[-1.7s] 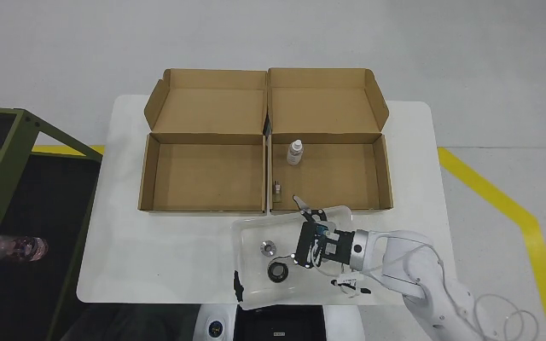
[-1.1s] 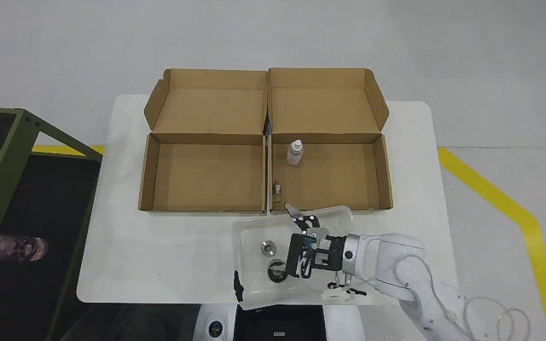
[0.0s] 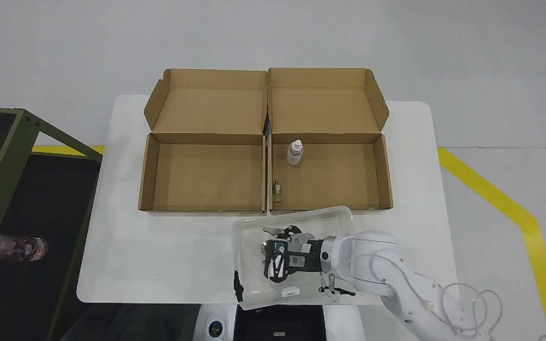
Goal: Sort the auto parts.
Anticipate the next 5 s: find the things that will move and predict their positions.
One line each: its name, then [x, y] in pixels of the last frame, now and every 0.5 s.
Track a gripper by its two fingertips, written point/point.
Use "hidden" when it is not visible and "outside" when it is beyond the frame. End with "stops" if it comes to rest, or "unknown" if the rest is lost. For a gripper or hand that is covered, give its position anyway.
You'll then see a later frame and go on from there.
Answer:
silver metal bushing: [268, 248] hidden hidden hidden hidden hidden [263, 244] [256, 221] [249, 199] [242, 176] [239, 164]
robot's right gripper: [264, 265]/[267, 229] [264, 260]/[266, 230] [264, 262]/[266, 228] [265, 263]/[266, 228] [264, 255]/[264, 240] [257, 257]/[257, 240] [259, 253]/[260, 235] [260, 233]/[263, 215] [248, 209]/[253, 193] [233, 186]/[239, 172] [232, 168]/[241, 156]

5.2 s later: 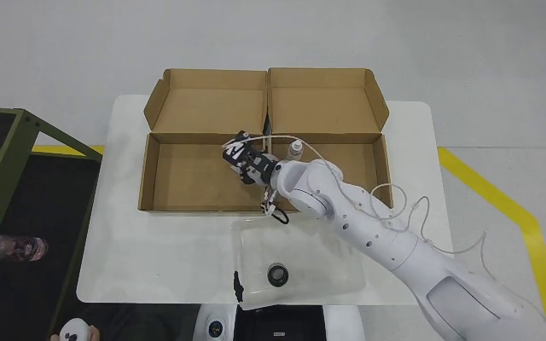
robot's right gripper: [233, 167]/[242, 155] [234, 166]/[242, 155] [231, 168]/[245, 151] [216, 170]/[230, 147] [206, 211]/[214, 183] [223, 253]/[227, 217] [245, 284]/[245, 235] [264, 266]/[264, 266] [273, 289]/[274, 242] [275, 292]/[275, 243] [276, 296]/[274, 246]

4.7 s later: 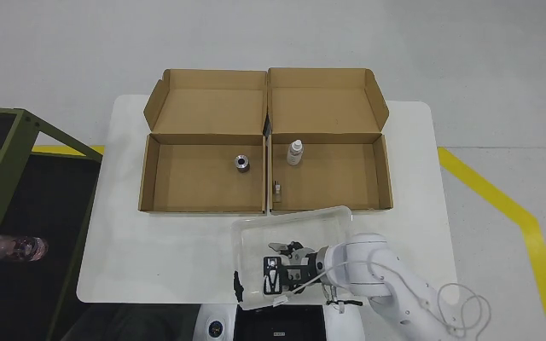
black cylindrical sleeve: hidden hidden [273, 272] [266, 268] [263, 261] [261, 250] [252, 227] [241, 201] [232, 184] stops
robot's right gripper: [275, 293]/[274, 244] [275, 295]/[273, 247] [269, 287]/[267, 256] [263, 283]/[260, 256] [260, 277]/[258, 250] [257, 268]/[257, 239] [247, 250]/[249, 221] [233, 218]/[238, 191] [225, 199]/[233, 175] [223, 194]/[232, 173] [227, 194]/[236, 174]

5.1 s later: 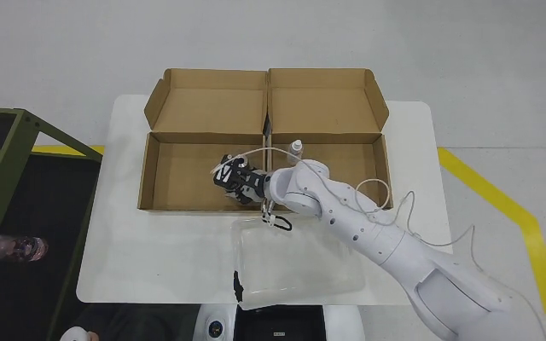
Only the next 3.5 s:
robot's right gripper: [228, 195]/[237, 175] [223, 204]/[237, 167] [213, 211]/[228, 166] [240, 230]/[256, 169] [301, 218]/[327, 166] [355, 205]/[396, 165] [384, 201]/[438, 175] [386, 200]/[440, 176]

